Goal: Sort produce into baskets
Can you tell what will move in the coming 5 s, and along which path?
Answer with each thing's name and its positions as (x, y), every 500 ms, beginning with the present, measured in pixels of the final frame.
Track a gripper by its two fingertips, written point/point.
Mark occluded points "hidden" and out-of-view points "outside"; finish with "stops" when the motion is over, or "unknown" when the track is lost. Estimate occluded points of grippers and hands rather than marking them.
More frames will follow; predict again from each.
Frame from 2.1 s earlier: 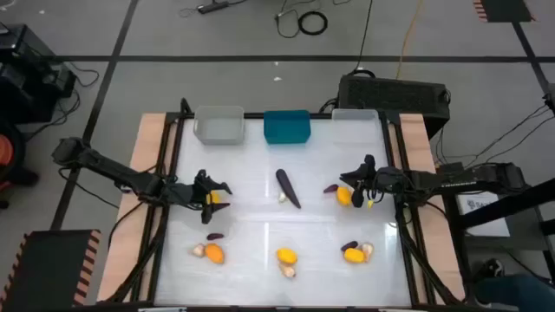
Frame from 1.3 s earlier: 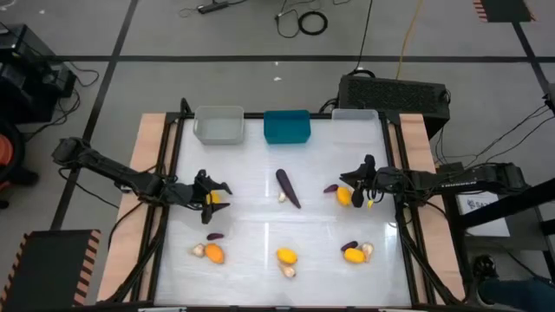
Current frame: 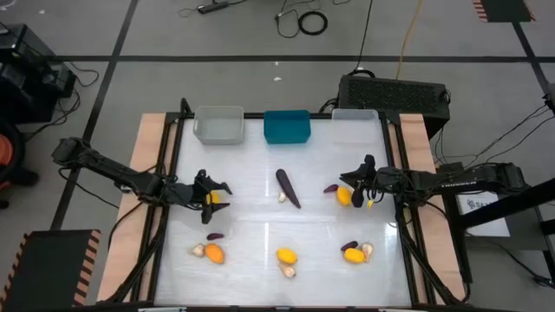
robot's left gripper: (227, 188)/(230, 205) (227, 188)/(230, 205) (227, 188)/(230, 205) (227, 188)/(230, 205) (225, 178)/(232, 192) (226, 178)/(233, 188) (232, 189)/(235, 201) (223, 186)/(228, 201) (211, 193)/(225, 202) (204, 193)/(219, 202) (201, 195)/(216, 203)
robot's right gripper: (339, 178)/(340, 176) (339, 178)/(340, 176) (339, 178)/(340, 176) (339, 178)/(340, 176) (339, 178)/(340, 176) (337, 173)/(338, 171) (335, 175)/(335, 173) (330, 178)/(330, 175) (319, 195)/(318, 182) (312, 208)/(310, 195) (312, 207)/(310, 193)

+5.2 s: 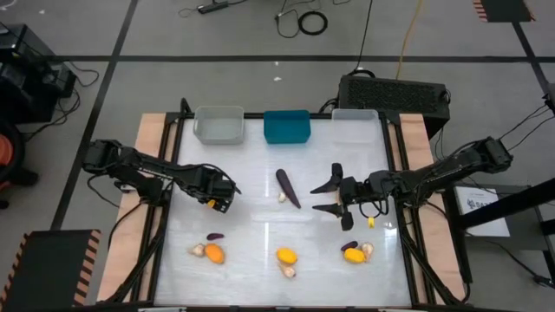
yellow mango: (212, 198) (213, 198) (214, 198) (214, 198) hidden hidden (220, 132) stops
robot's left gripper: (204, 196)/(218, 203) (206, 195)/(220, 203) (209, 196)/(219, 202) (225, 178)/(234, 184) (212, 129)/(223, 133) (206, 120)/(220, 124) (230, 139)/(241, 144) (272, 194)/(270, 209) (290, 240)/(282, 257) (291, 245)/(283, 261) (292, 246)/(283, 262)
robot's right gripper: (312, 206)/(310, 193) (312, 206)/(310, 192) (312, 205)/(310, 192) (311, 202)/(310, 188) (308, 183)/(310, 170) (308, 174)/(311, 161) stops

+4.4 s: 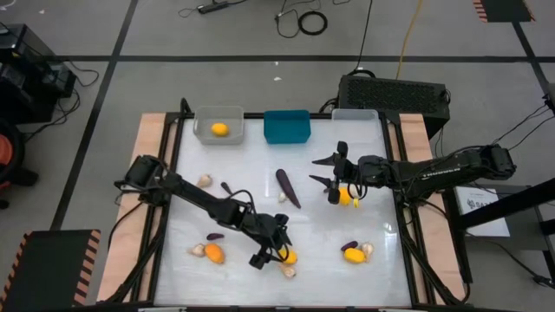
yellow mango: (287, 256) (287, 256) (287, 256) (287, 256) (280, 236) hidden (225, 117) (228, 121) (231, 126) (234, 130) (234, 130)
robot's left gripper: (291, 245)/(283, 261) (292, 246)/(283, 262) (290, 247)/(282, 262) (289, 248)/(282, 262) (282, 237)/(278, 246) (236, 157)/(237, 165) (218, 117)/(224, 123) (221, 121)/(228, 129) (223, 133)/(230, 140) (227, 187)/(229, 196) (225, 230)/(222, 243)

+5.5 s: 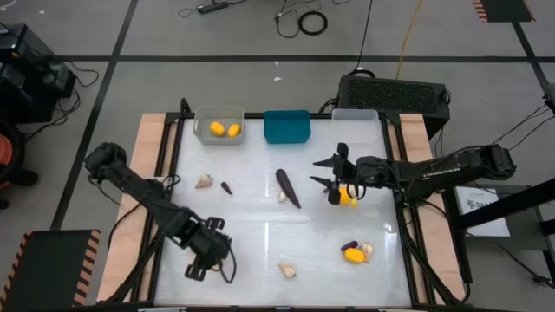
orange mango: hidden hidden hidden hidden (246, 228) (271, 202) (278, 197) (279, 198) hidden hidden hidden
robot's left gripper: (220, 250)/(215, 263) (219, 248)/(214, 262) (218, 248)/(212, 260) (218, 248)/(212, 260) (234, 233)/(230, 242) (233, 159)/(235, 168) (253, 162)/(254, 171) (282, 186)/(278, 205) (284, 189)/(281, 208) (284, 193)/(280, 209) (267, 170)/(266, 182)

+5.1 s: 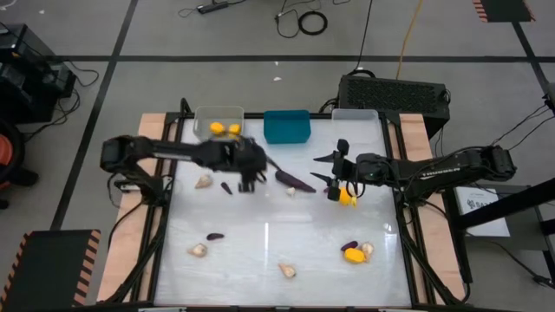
yellow mango: (343, 196) (343, 196) (343, 196) hidden hidden hidden hidden (343, 196) (344, 196) (344, 196) (321, 187)
robot's left gripper: (256, 157)/(256, 170) (216, 117)/(225, 125) (213, 114)/(226, 124) (226, 122)/(237, 133) (256, 164)/(261, 181) (235, 165)/(237, 183) (218, 152)/(225, 171) (227, 167)/(228, 186) (230, 176)/(228, 196) (230, 174)/(229, 194) (216, 150)/(227, 164)
robot's right gripper: (311, 172)/(313, 160) (310, 173)/(313, 161) (312, 174)/(314, 162) (312, 174)/(314, 162) (311, 178)/(313, 167) (329, 191)/(334, 182) (337, 198)/(345, 191) (340, 197)/(349, 189) (336, 196)/(348, 187) (339, 201)/(349, 192) (329, 199)/(336, 192)

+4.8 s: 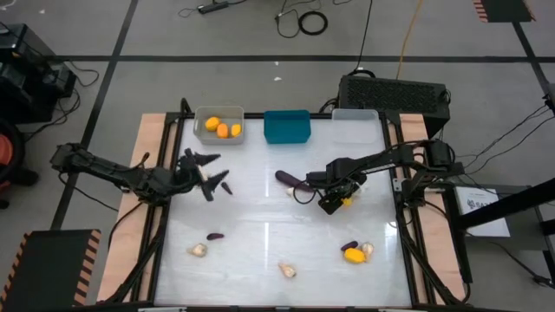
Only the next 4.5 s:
yellow mango: (344, 197) (286, 172) (248, 137) (223, 117) (225, 133) stops
robot's left gripper: (221, 155)/(229, 170) (207, 144)/(221, 156) (206, 141)/(220, 153) (205, 139)/(220, 151) (205, 139)/(220, 152) (214, 146)/(226, 160) (232, 174)/(232, 194) stops
robot's right gripper: (340, 202)/(347, 195) (281, 184)/(286, 175) (236, 135)/(241, 127) (216, 116)/(224, 109) (223, 114)/(230, 108) (265, 158)/(272, 150) (293, 228)/(296, 213) (311, 267)/(311, 249) (348, 256)/(354, 241) (354, 264)/(358, 249)

